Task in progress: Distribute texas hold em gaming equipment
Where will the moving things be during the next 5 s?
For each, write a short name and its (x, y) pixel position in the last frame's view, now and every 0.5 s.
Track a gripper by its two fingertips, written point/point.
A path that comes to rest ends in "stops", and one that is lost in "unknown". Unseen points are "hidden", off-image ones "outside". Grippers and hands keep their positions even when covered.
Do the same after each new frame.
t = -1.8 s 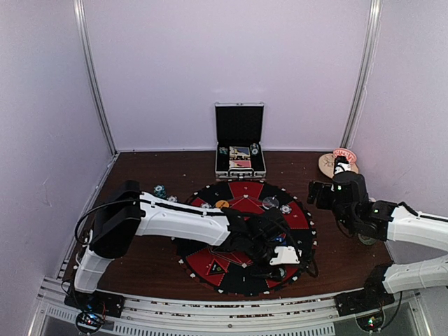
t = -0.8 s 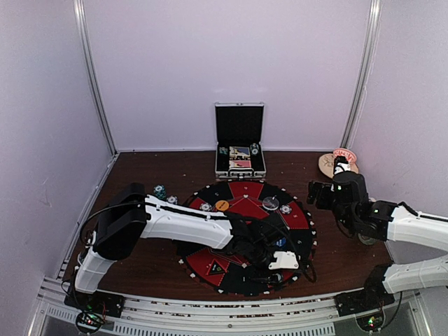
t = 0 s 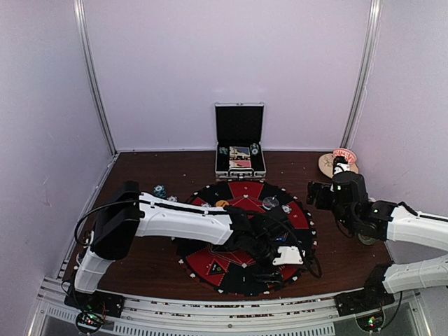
robot's left gripper: (285, 265)/(281, 285) (275, 218)/(272, 253) (179, 150)/(192, 171) (155, 163)/(171, 175) (148, 171)/(164, 180) (152, 179)/(166, 187) (154, 182)/(165, 189) (154, 182)/(165, 189) (154, 183)/(165, 190) stops

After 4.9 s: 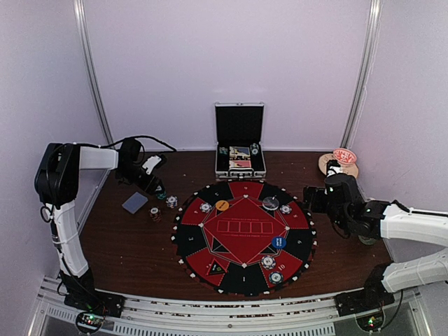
teal poker chips: (160, 189) (160, 189) (160, 189) (157, 185) (169, 189) (183, 202) (192, 210) (196, 212) (197, 213) stops
robot's left gripper: (155, 184)/(164, 191) (156, 187)/(163, 193) (157, 188)/(162, 192) (155, 186)/(161, 190) (164, 183)/(168, 190) (184, 201)/(187, 209) (191, 207)/(194, 214) (195, 210)/(199, 217) (197, 210)/(201, 217) (197, 211)/(201, 220) (195, 207)/(201, 221)

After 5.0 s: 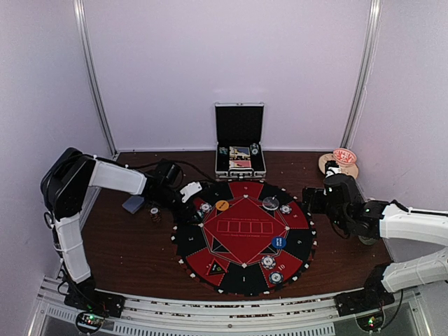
orange and black poker chips: (155, 211) (155, 211) (155, 211) (155, 211) (155, 211) (155, 211) (155, 211) (155, 211) (154, 211) (154, 208) (155, 201)
robot's left gripper: (195, 208)/(201, 221) (177, 179)/(187, 199) (154, 189)/(164, 208) (148, 198)/(158, 213) (149, 202)/(158, 216) (150, 204)/(157, 215) (151, 205)/(158, 215) (153, 206)/(158, 215) (153, 207)/(157, 214) (153, 206)/(157, 213) (153, 196)/(157, 203)

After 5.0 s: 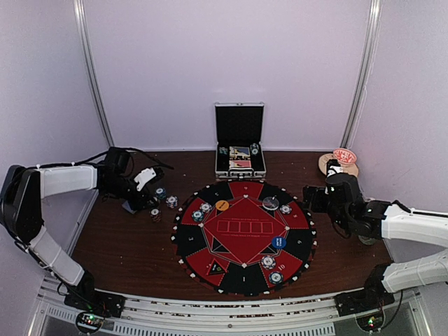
orange and black poker chips: (153, 202) (177, 188) (204, 184) (208, 189) (228, 212) (263, 235) (283, 250) (284, 256) (284, 259) stops
robot's left gripper: (153, 197)/(157, 204) (173, 182)/(177, 190) (206, 181)/(209, 190) (206, 185)/(209, 193) (219, 202)/(221, 211) (265, 235)/(265, 246) (284, 247)/(285, 258) (286, 252)/(287, 263) (285, 257)/(286, 267) (289, 248)/(290, 266) (284, 227)/(286, 256)
robot's right gripper: (304, 189)/(331, 191) (304, 190)/(330, 192) (304, 190)/(331, 192) (304, 190)/(331, 192) (304, 190)/(331, 192) (314, 182)/(341, 187) (322, 177)/(348, 185) stops

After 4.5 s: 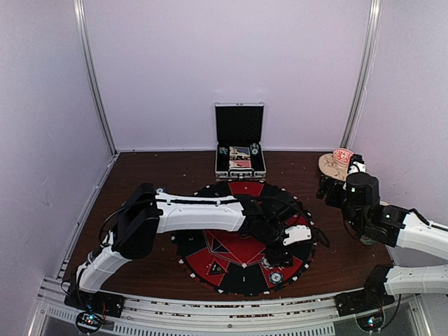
teal poker chips: (160, 192) (160, 192) (160, 192) (160, 192) (160, 192) (160, 192) (160, 192) (160, 192) (160, 192) (160, 192) (186, 182)
robot's left gripper: (290, 248)/(291, 266) (281, 224)/(285, 253) (187, 158)/(201, 179) (157, 173)/(173, 185) (155, 175)/(170, 185) (154, 182)/(166, 191) (156, 187)/(167, 195) (157, 188)/(166, 194) (158, 188)/(165, 194) (159, 189)/(164, 193) (164, 178)/(169, 183)

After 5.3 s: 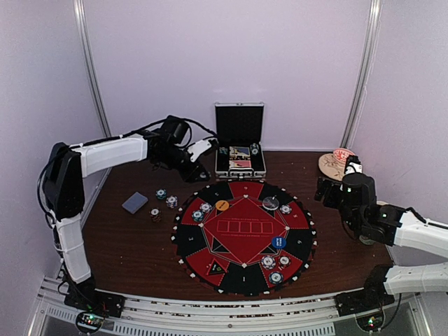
teal poker chips: (204, 176) (257, 187) (286, 206) (291, 212) (292, 216) (290, 219) stops
robot's left gripper: (204, 172)/(208, 179) (258, 182)/(262, 189) (290, 205)/(293, 214) (291, 208)/(294, 216) (292, 211)/(295, 219) (290, 216)/(293, 224) (288, 210)/(295, 229) (284, 162)/(295, 188) (191, 138)/(206, 156) (160, 168)/(175, 180) (155, 184)/(168, 196)
robot's right gripper: (319, 180)/(345, 186) (326, 175)/(352, 184) (332, 171)/(356, 182) (332, 172)/(356, 183) (332, 172)/(356, 183) (332, 172)/(356, 183) (331, 172)/(355, 183) (331, 172)/(355, 183) (321, 179)/(347, 186) (318, 182)/(343, 188) (318, 181)/(344, 188)

